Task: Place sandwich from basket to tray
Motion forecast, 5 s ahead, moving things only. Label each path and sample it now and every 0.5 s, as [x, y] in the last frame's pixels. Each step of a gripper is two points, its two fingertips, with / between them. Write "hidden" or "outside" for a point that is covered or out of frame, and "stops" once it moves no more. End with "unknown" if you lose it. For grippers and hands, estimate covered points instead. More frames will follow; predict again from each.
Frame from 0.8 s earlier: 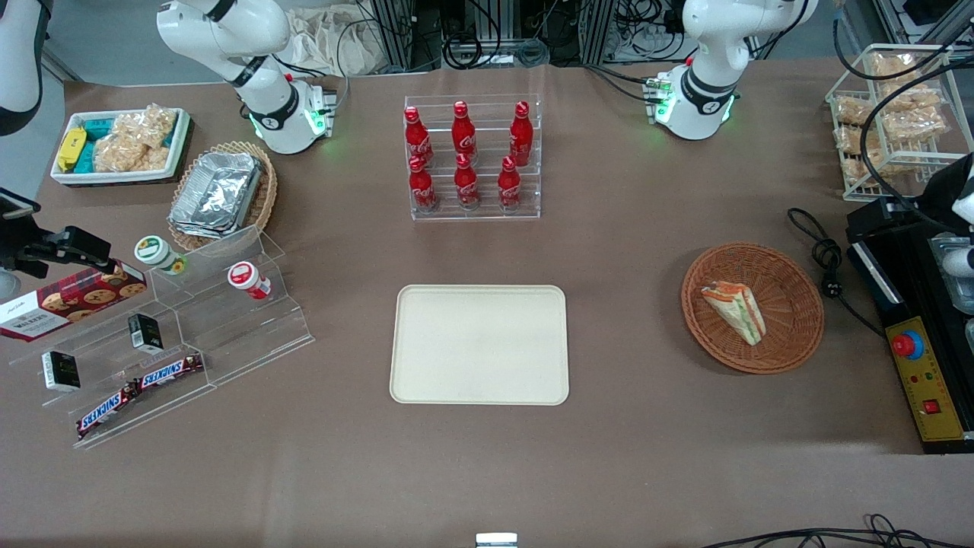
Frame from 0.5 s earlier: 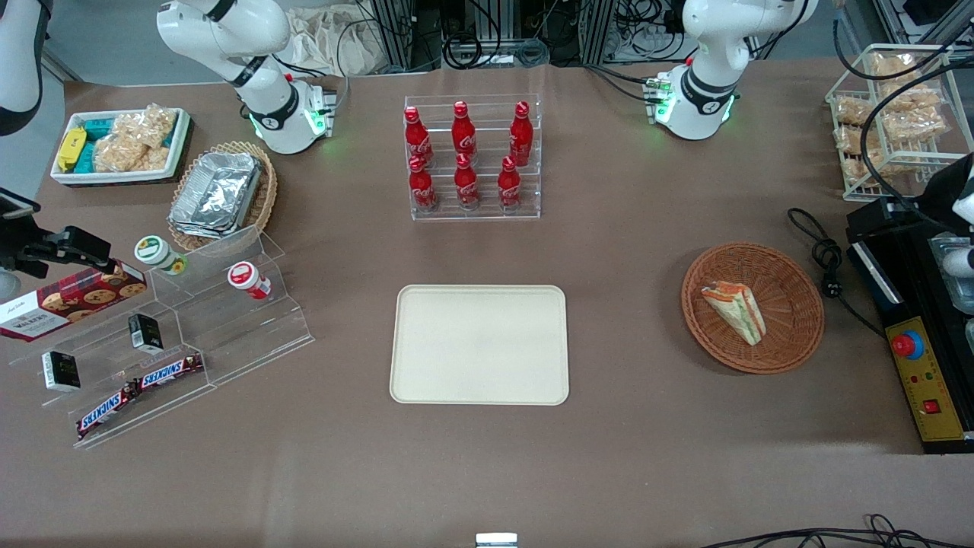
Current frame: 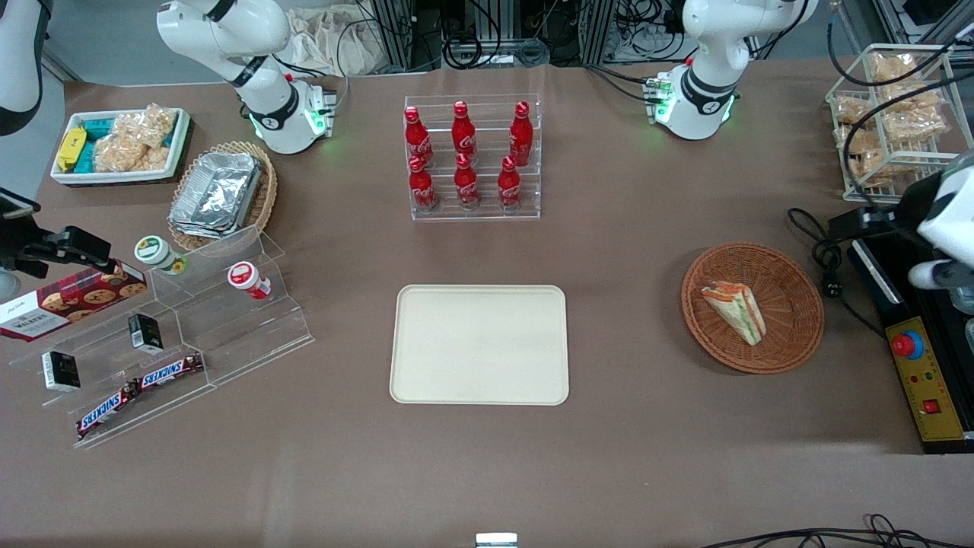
wrapped triangular sandwich: [735, 312] [735, 312] [735, 312] [735, 312] [735, 312] [757, 282] [798, 259] hidden hidden hidden hidden
gripper: [830, 245]/[893, 240] [771, 281]/[821, 273] [743, 306]/[781, 288] [738, 326]/[766, 302] [729, 325]/[753, 304] [747, 294]/[758, 285] [823, 250]/[833, 245] [669, 277]/[679, 276] [557, 310]/[566, 311] [539, 333]/[546, 334] [528, 345]/[556, 342]

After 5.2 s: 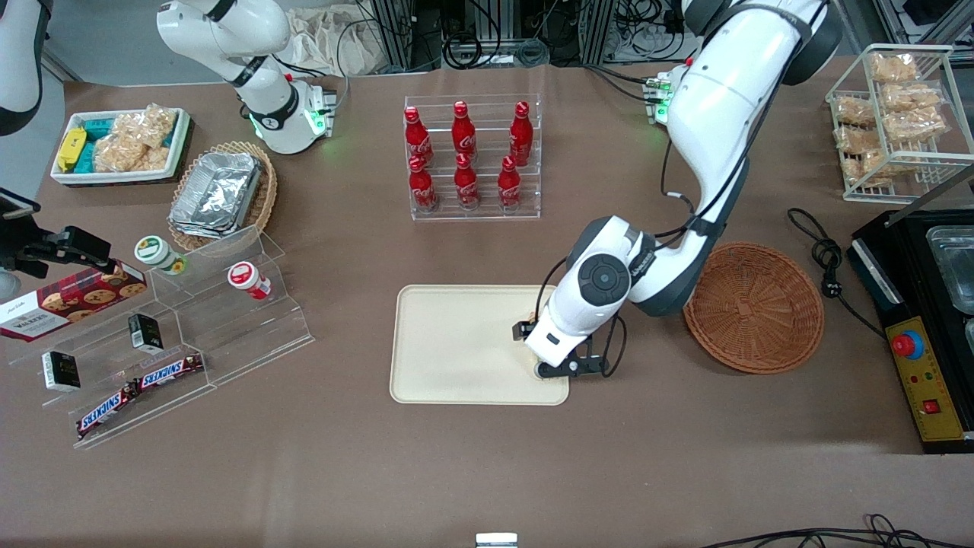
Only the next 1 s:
gripper: [525, 344]/[565, 340] [613, 308]/[666, 307] [755, 268]/[817, 274]

